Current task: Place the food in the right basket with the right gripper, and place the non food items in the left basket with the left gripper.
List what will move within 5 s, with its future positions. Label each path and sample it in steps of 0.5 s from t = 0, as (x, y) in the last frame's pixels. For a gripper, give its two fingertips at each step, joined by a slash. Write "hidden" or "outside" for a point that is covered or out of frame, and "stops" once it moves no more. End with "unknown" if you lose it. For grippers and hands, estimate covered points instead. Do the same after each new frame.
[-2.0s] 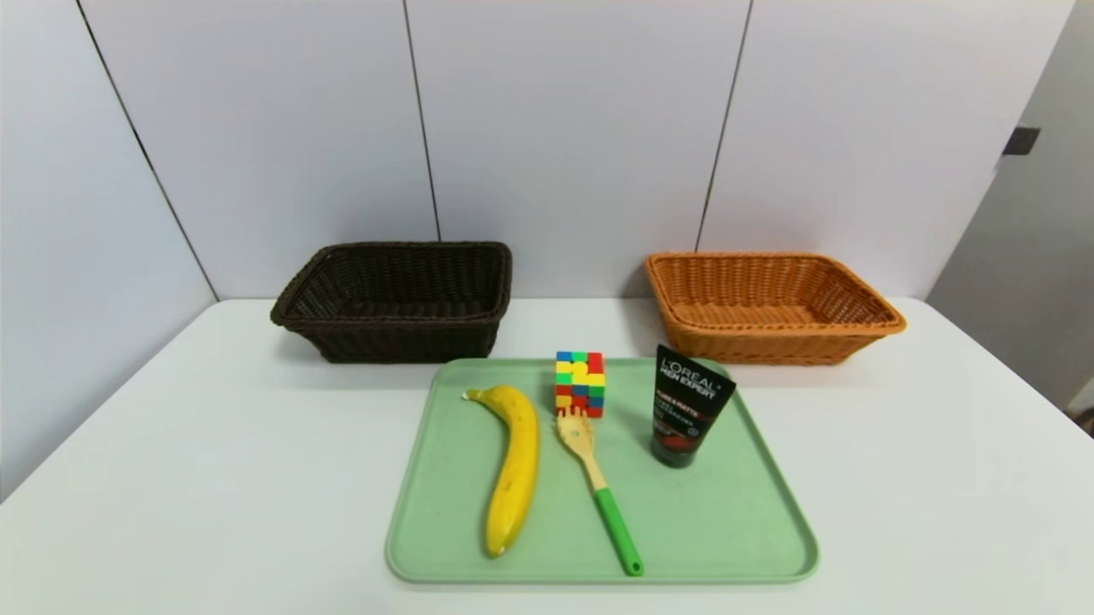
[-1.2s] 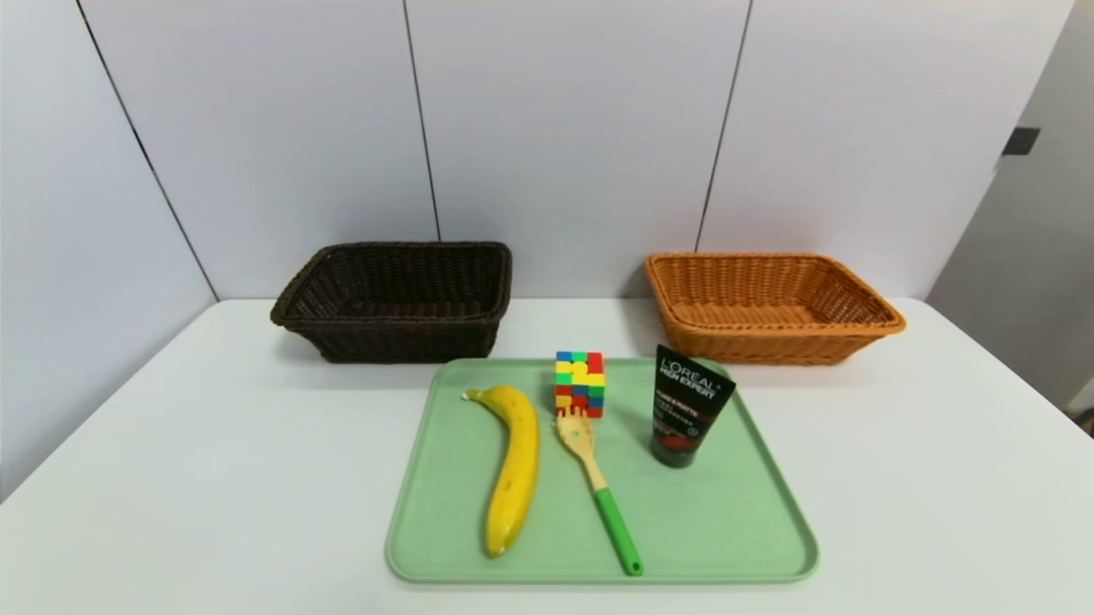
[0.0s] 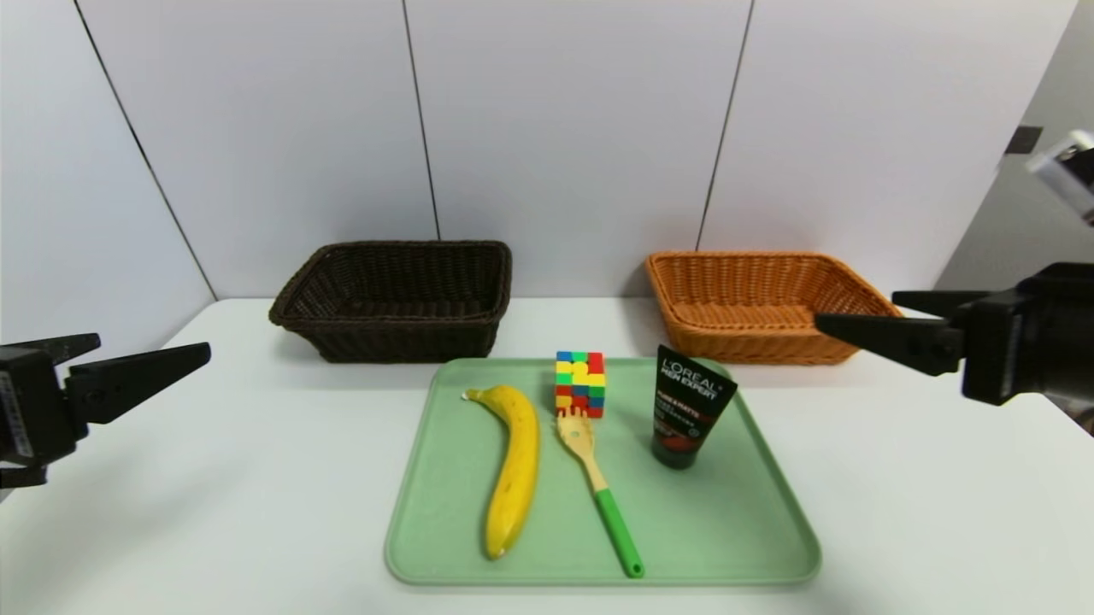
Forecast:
black L'Oreal tube: (689, 403) (689, 403) (689, 403) (689, 403) (689, 403) (689, 403) (690, 402) (685, 375) (647, 257) (595, 156) (532, 169)
robot's left gripper: (91, 346)/(194, 351) (134, 374)/(237, 377) (160, 393)/(259, 405) (171, 402)/(268, 417) (181, 407)/(276, 422) (185, 414)/(280, 430) (185, 422)/(280, 439) (185, 432)/(280, 448) (179, 447)/(274, 465) (176, 466)/(272, 486) (172, 477)/(267, 499)
robot's right gripper: (842, 319)/(914, 297) (714, 430)/(787, 391) (711, 472)/(782, 428) (669, 438)/(738, 407) (650, 420)/(718, 394) (646, 418)/(713, 393) (663, 402)/(689, 392) (672, 379)/(684, 375) (639, 265)/(652, 264) (581, 150)/(595, 152) (522, 158)/(536, 159)

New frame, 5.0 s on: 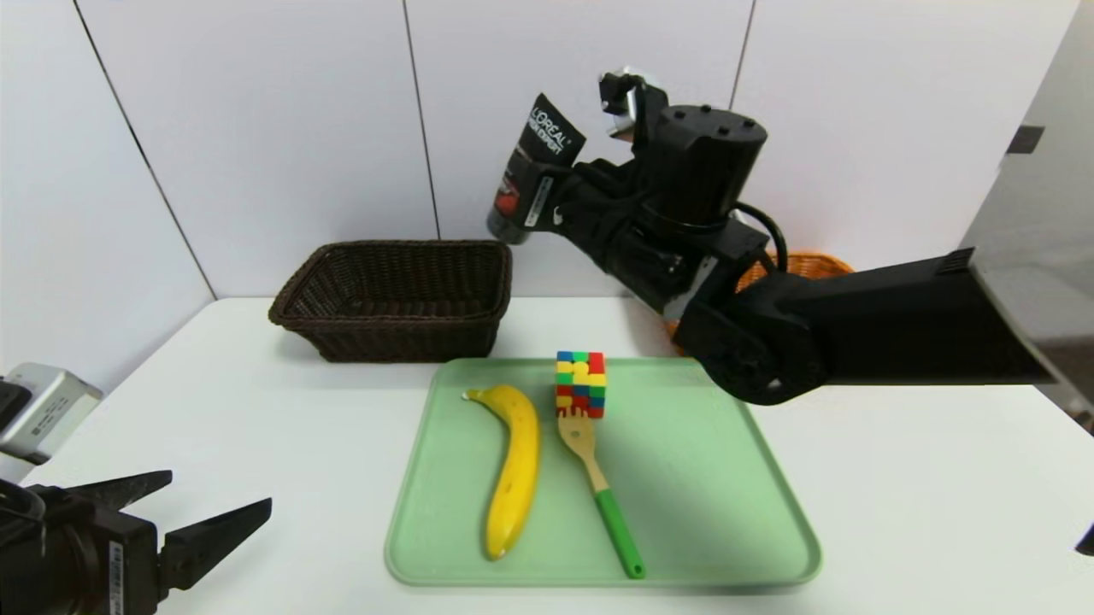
black L'Oreal tube: (532, 169) (480, 185) (468, 228) (469, 251) (413, 304) (403, 313) stops
robot's left gripper: (172, 477)/(267, 499) (168, 483)/(264, 505) (168, 482)/(264, 504) (168, 483)/(263, 505) (165, 473)/(261, 494) (134, 418)/(239, 433) (108, 346)/(216, 360) (54, 378)/(158, 404) outside/(83, 537) outside/(61, 552) outside/(49, 555)
robot's right gripper: (522, 158)/(536, 159) (475, 177)/(488, 178) (462, 223)/(473, 222) (462, 245)/(473, 244) (447, 241)/(492, 238) (451, 197)/(518, 193) (505, 158)/(586, 148) (625, 172)/(726, 171) (610, 286)/(732, 298) (568, 360)/(687, 359) (515, 423)/(628, 423)

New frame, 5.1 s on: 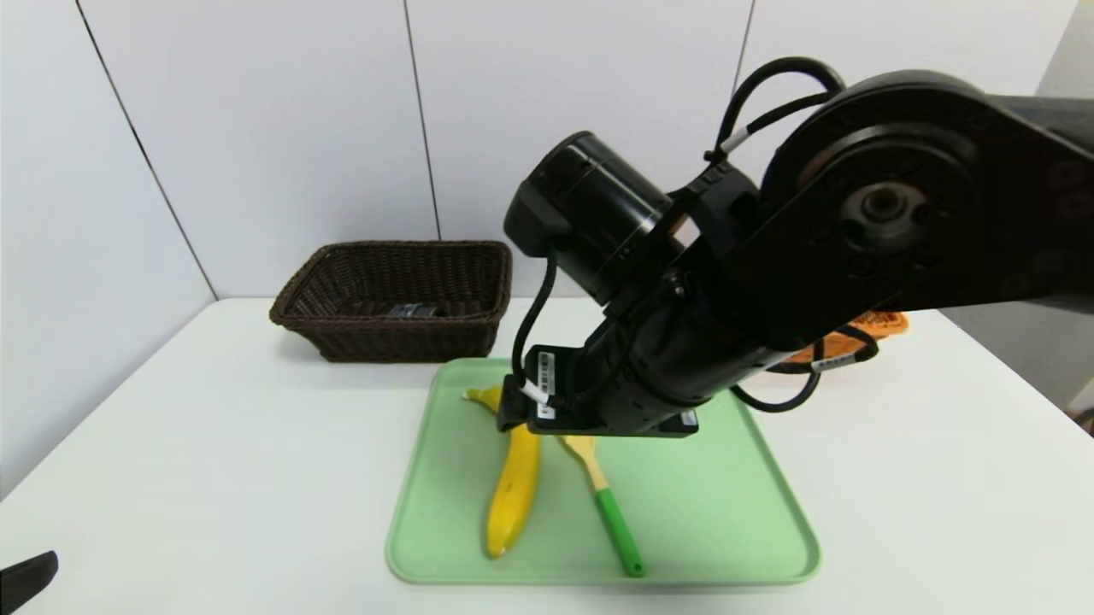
robot's left gripper: outside/(49, 553) outside/(43, 562) outside/(37, 573) outside/(43, 579) outside/(43, 583) outside/(30, 585) outside/(26, 591) outside/(27, 589) outside/(38, 585) outside/(49, 581) outside/(50, 581)
robot's right gripper: (505, 428)/(618, 428) (462, 451)/(571, 446) (458, 446)/(557, 451) (461, 447)/(554, 453) (467, 453)/(558, 458) (471, 459)/(561, 461) (475, 461)/(565, 455) (474, 467)/(564, 457) (480, 475)/(569, 461) stops

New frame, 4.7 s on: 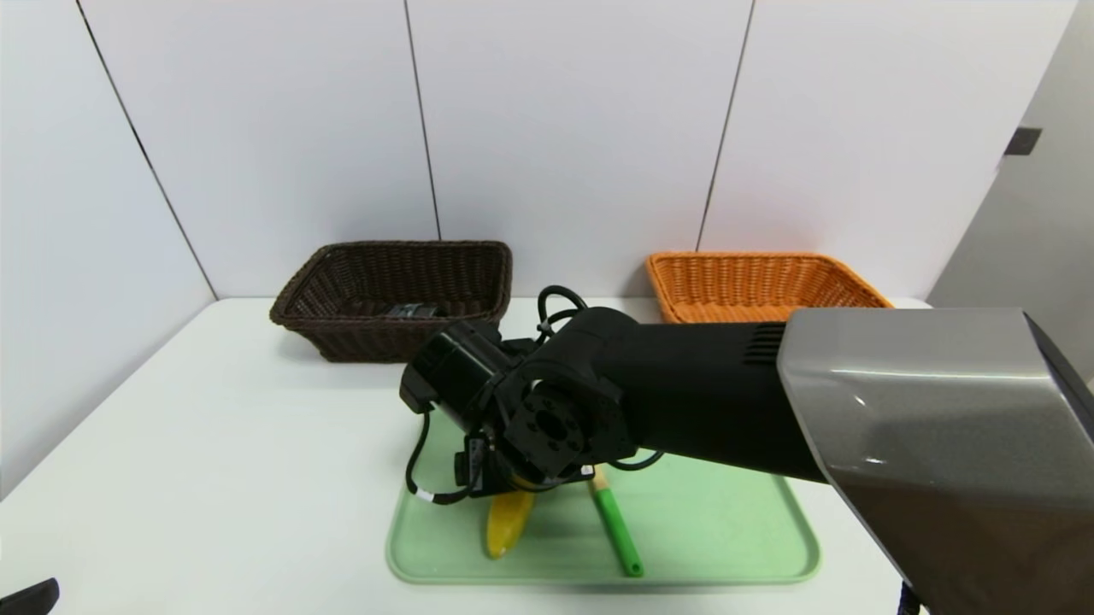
yellow banana: (513, 465) (513, 465) (513, 467) (510, 456) (507, 410) (566, 287) (670, 188) (750, 179) (768, 205) (769, 233) (772, 246)
robot's left gripper: outside/(50, 580) outside/(51, 581) outside/(56, 581) outside/(53, 582) outside/(60, 583) (17, 499)/(111, 533) (57, 476)/(153, 504) (67, 471)/(164, 497) stops
robot's right gripper: (481, 474)/(569, 459) (486, 476)/(563, 461) (514, 470)/(538, 464) (510, 455)/(535, 450) (490, 419)/(517, 413) (559, 278)/(586, 279) (675, 189)/(695, 204) (742, 192)/(757, 211) (762, 217)/(775, 235) (765, 241)/(777, 258) (768, 250)/(778, 268)

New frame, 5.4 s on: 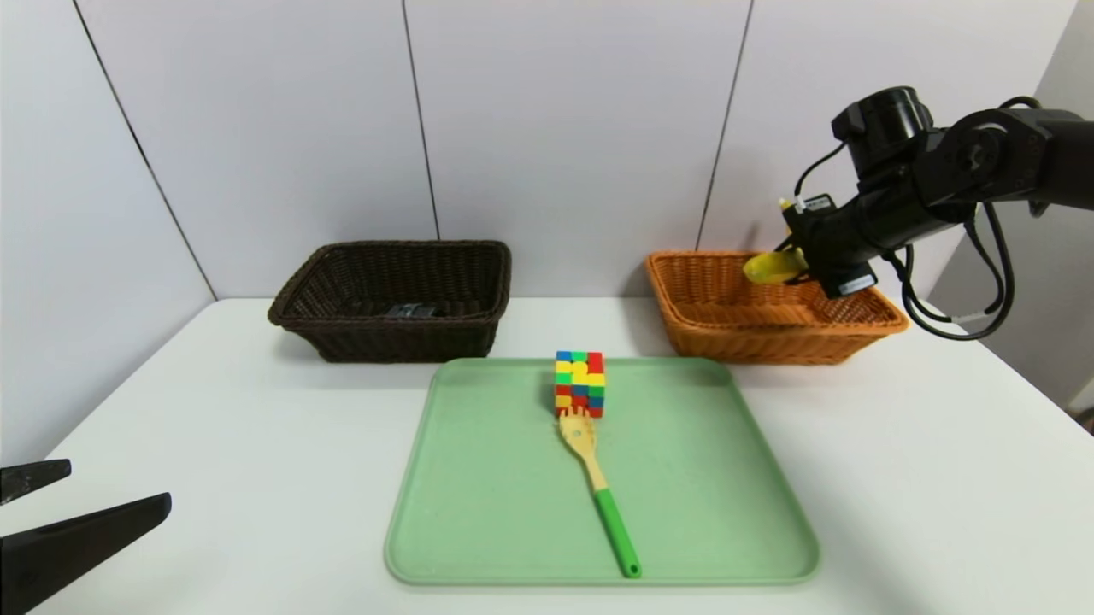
yellow banana: (781, 255) (764, 272) (756, 305) stops
robot's left gripper: (70, 469)/(167, 495) (86, 452)/(183, 474) (96, 445)/(193, 466) (107, 415)/(204, 431) (174, 368)/(266, 388) (301, 328)/(400, 335) (433, 329)/(534, 337) (495, 392)/(607, 394) (530, 448)/(638, 452) (540, 468)/(645, 457) (541, 480)/(644, 471)
robot's right gripper: (778, 259)/(788, 277) (773, 266)/(786, 289) (763, 256)/(791, 305) (754, 237)/(800, 291) (791, 199)/(870, 236) (853, 243)/(952, 262) (921, 310)/(1031, 327) (935, 343)/(1048, 360) (950, 383)/(1066, 400) (961, 406)/(1079, 423) (979, 430)/outside

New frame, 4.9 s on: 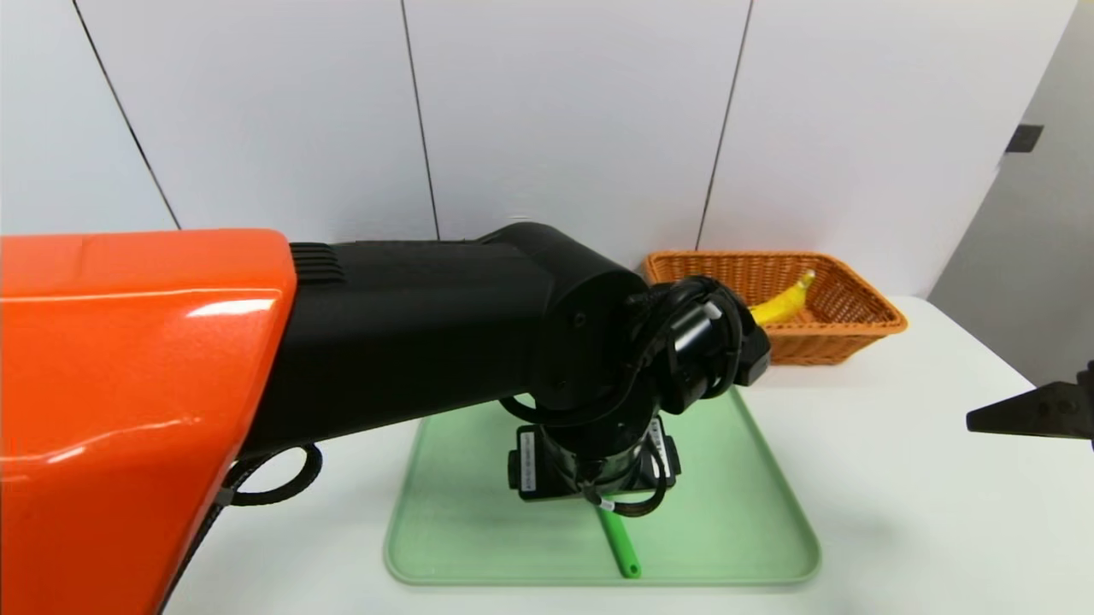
wooden fork with green handle: (600, 489) (600, 489) (600, 489) (600, 489) (600, 489) (593, 489) (586, 488) (580, 479) (566, 461) (553, 442) (538, 420)
robot's left gripper: (542, 479)/(644, 469) (542, 478)/(639, 469) (543, 485)/(637, 477) (543, 486)/(636, 478) (545, 487)/(637, 479) (563, 486)/(617, 482) (587, 485)/(593, 485) (585, 484)/(591, 484) (564, 462)/(570, 461) (552, 435)/(559, 434) (536, 407)/(543, 407)
robot's right gripper: (977, 427)/outside (988, 452)/outside (993, 465)/outside (991, 463)/outside (990, 463)/outside (986, 460)/outside (985, 456)/outside (984, 458)/outside (980, 461)/outside stops

